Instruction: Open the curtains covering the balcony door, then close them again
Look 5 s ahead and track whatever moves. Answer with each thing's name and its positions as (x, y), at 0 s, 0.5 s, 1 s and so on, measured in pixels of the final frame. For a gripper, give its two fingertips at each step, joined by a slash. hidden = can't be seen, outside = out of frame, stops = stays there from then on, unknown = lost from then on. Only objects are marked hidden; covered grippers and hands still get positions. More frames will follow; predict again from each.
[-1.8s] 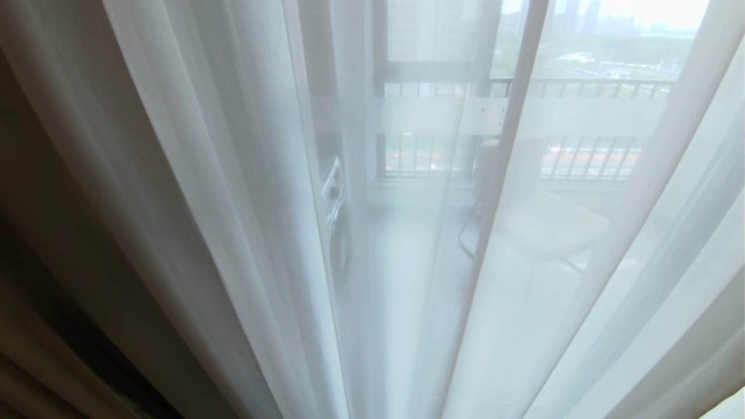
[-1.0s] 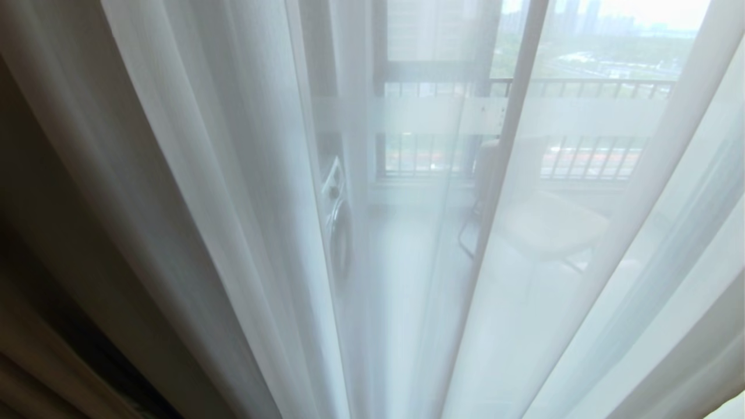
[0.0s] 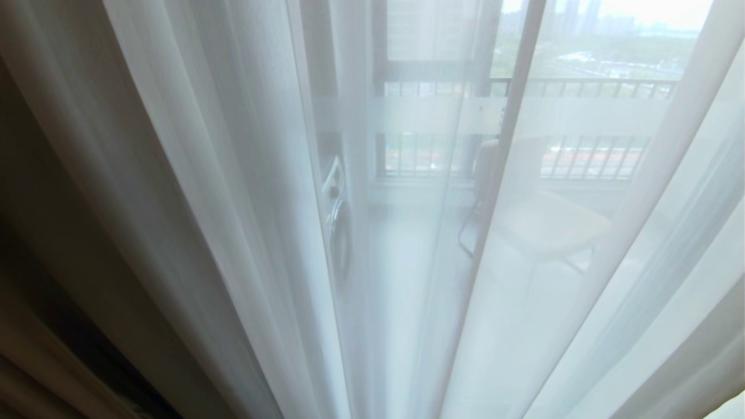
brown blackout curtain: (52, 358) (52, 358) (52, 358) (51, 361) (47, 365) (46, 365) (49, 360) (53, 355) (59, 348) (63, 343) (63, 340)

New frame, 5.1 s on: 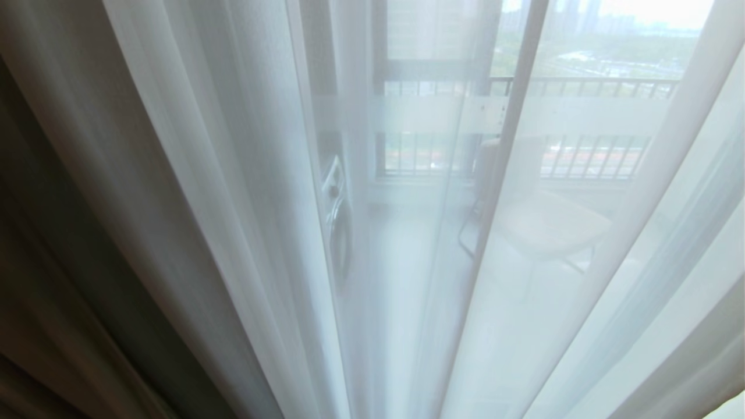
brown blackout curtain: (63, 340) (66, 318) (77, 282) (95, 245) (114, 238) (133, 232) (141, 230) (117, 238) (93, 245) (93, 242) (101, 242)

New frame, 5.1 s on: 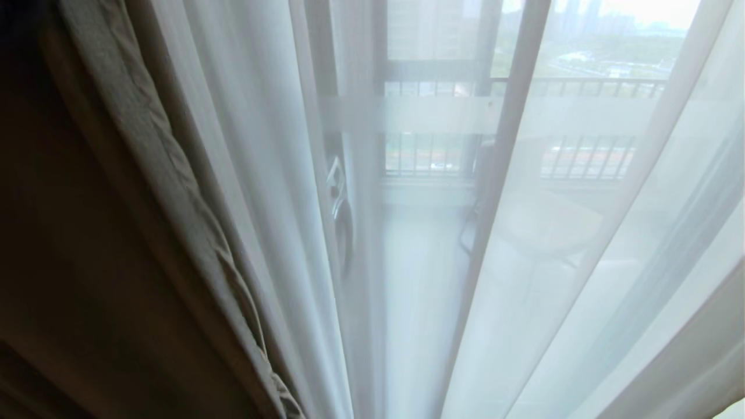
brown blackout curtain: (107, 242) (118, 237) (171, 211) (233, 207) (295, 204) (353, 200) (362, 205) (370, 208) stops
robot's left gripper: outside (12, 40)/(64, 0) outside outside outside outside (37, 386)/(39, 386) outside stops

